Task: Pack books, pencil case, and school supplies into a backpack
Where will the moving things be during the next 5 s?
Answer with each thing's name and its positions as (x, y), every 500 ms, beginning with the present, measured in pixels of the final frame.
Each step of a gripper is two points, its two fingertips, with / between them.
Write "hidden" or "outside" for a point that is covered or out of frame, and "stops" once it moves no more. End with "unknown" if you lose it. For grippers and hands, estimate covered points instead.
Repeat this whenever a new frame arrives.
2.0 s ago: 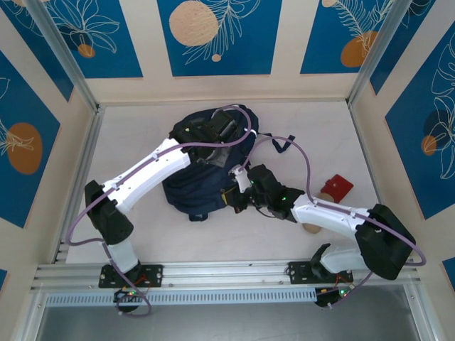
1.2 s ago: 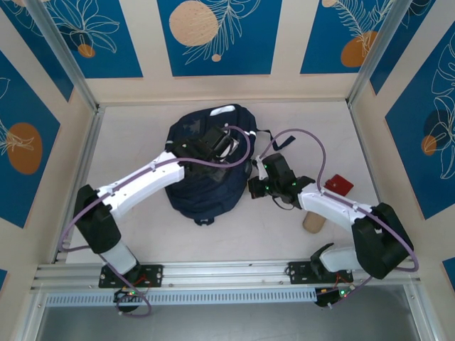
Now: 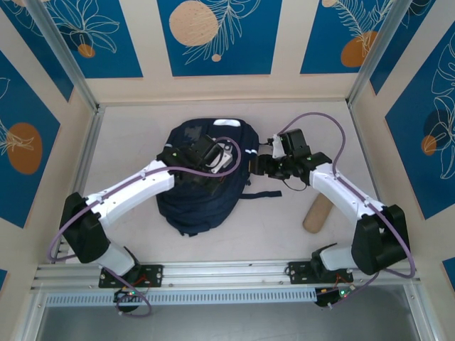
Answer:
right gripper: (250, 165)/(250, 168) (238, 150)/(249, 158) (237, 153)/(247, 161) (239, 152)/(247, 159) (240, 149)/(245, 156) (233, 160)/(236, 167) (232, 162)/(235, 169) (233, 164)/(236, 171) (233, 165)/(236, 171) (233, 163)/(237, 171) (226, 182)/(229, 188)

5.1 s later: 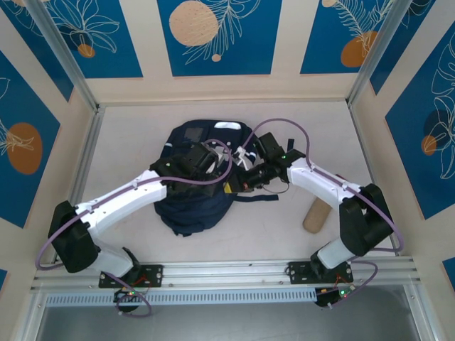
navy backpack: (204, 176) (204, 175) (205, 175) (205, 175) (205, 175) (206, 175) (206, 174) (211, 170) stops
left gripper: (212, 195)/(214, 190) (213, 194)/(216, 187) (213, 192)/(216, 184) (213, 190)/(216, 182) (213, 190)/(216, 181) (213, 188)/(218, 177) (214, 186)/(222, 172) (218, 188)/(227, 175) (216, 191)/(225, 182) (214, 190)/(221, 183) (215, 188)/(220, 182)
right gripper: (225, 187)/(227, 192) (225, 191)/(229, 198) (224, 191)/(227, 198) (223, 189)/(226, 197) (225, 188)/(228, 196) (227, 186)/(230, 194) (231, 184)/(234, 191) (246, 173)/(247, 180) (250, 172)/(250, 179) (247, 177)/(249, 185) (235, 187)/(237, 197)

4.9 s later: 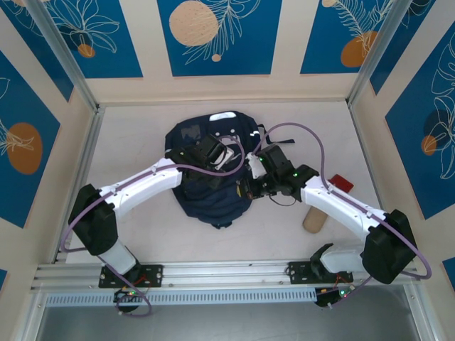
navy backpack: (213, 167) (213, 167) (213, 165) (212, 166) (210, 167) (209, 166) (209, 166) (210, 166) (216, 166) (224, 167) (228, 169)
left gripper: (215, 188)/(220, 183) (215, 186)/(219, 179) (214, 183)/(220, 173) (213, 187)/(220, 174) (216, 196)/(220, 182) (220, 203)/(220, 189) (220, 202)/(220, 190) (213, 203)/(213, 198) (201, 209)/(202, 205) (199, 207)/(201, 203) (214, 209)/(217, 205)
right gripper: (237, 187)/(240, 196) (227, 188)/(228, 199) (245, 175)/(260, 185) (231, 165)/(246, 179) (223, 160)/(236, 175) (220, 159)/(232, 173) (220, 160)/(231, 173) (226, 164)/(232, 171) (240, 164)/(245, 171) (249, 169)/(253, 179) (243, 174)/(249, 187)

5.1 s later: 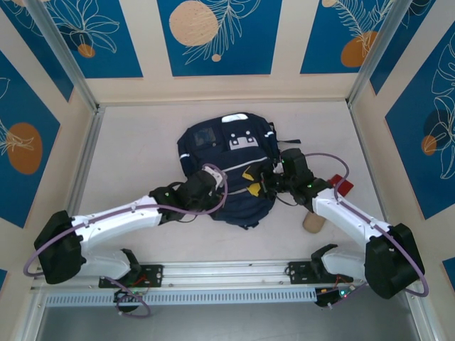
navy backpack: (229, 169) (230, 168) (229, 167) (227, 166) (218, 164) (200, 162) stops
tan oblong case: (318, 212) (318, 212) (318, 212) (318, 212) (318, 212) (318, 212) (318, 212) (316, 211) (312, 210) (304, 205) (295, 193)
left gripper: (218, 209)/(220, 205) (214, 211)/(216, 208) (207, 206)/(208, 202) (195, 190)/(196, 186) (183, 180)/(183, 173) (171, 179)/(169, 166) (170, 177)/(166, 160) (172, 177)/(168, 159) (174, 177)/(171, 160) (183, 176)/(181, 161) (209, 183)/(215, 170)
right gripper: (242, 175)/(248, 189) (244, 178)/(249, 188) (243, 180)/(248, 187) (238, 180)/(243, 186) (237, 176)/(246, 183) (242, 167)/(261, 178) (286, 185)/(311, 206) (300, 198)/(327, 223) (294, 201)/(319, 223) (290, 201)/(311, 219) (283, 193)/(301, 207)

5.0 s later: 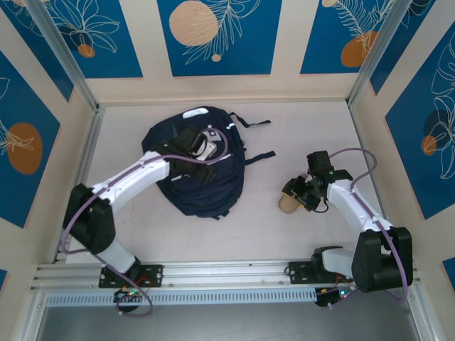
navy backpack: (197, 161) (197, 161) (197, 161) (196, 160) (204, 165) (212, 167) (215, 166) (216, 163) (219, 159) stops
tan oblong case: (295, 193) (293, 193) (292, 191) (289, 187) (261, 174) (235, 164) (225, 161) hidden hidden hidden hidden
left gripper: (209, 183)/(215, 170) (209, 187)/(219, 174) (210, 191)/(218, 182) (203, 183)/(208, 178) (204, 159)/(208, 154) (214, 145)/(216, 141) (226, 141)/(228, 136) (240, 141)/(242, 134) (238, 161)/(240, 146) (215, 199)/(216, 185) (217, 197)/(218, 186)
right gripper: (283, 193)/(301, 207) (281, 192)/(300, 207) (279, 191)/(298, 206) (277, 187)/(295, 202) (250, 174)/(268, 188) (227, 163)/(241, 176) (233, 162)/(244, 175) (256, 174)/(271, 187) (253, 186)/(269, 194) (247, 173)/(262, 183) (243, 170)/(252, 177)

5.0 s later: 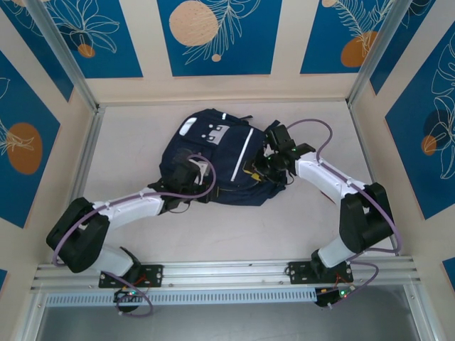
left gripper: (217, 197)/(218, 186) (217, 193)/(217, 182) (213, 189)/(213, 177) (211, 188)/(211, 177) (208, 187)/(208, 178) (207, 186)/(208, 177) (211, 191)/(213, 181) (215, 196)/(219, 185) (211, 191)/(213, 181) (206, 186)/(208, 177) (205, 186)/(209, 177)
right gripper: (243, 170)/(252, 177) (239, 158)/(245, 163) (236, 150)/(240, 155) (235, 148)/(240, 153) stops

